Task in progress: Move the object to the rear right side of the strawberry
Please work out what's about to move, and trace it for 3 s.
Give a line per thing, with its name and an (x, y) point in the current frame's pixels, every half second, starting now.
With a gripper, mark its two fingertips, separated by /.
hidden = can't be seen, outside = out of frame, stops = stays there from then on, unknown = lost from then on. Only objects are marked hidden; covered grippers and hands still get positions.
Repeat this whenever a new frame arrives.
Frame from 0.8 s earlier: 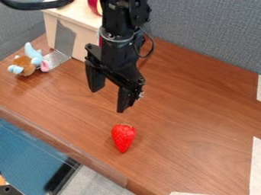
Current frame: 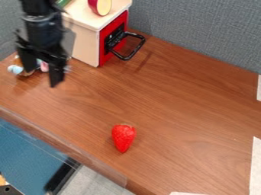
blue and brown plush toy: (28, 62) (28, 62) (28, 62) (29, 62) (62, 50) (114, 67) (171, 105)
black robot gripper: (29, 71)/(53, 86) (2, 58)/(26, 69) (6, 65)/(26, 73) (10, 72)/(26, 77) (42, 60)/(57, 65) (95, 77)/(107, 82) (152, 114)/(163, 121)

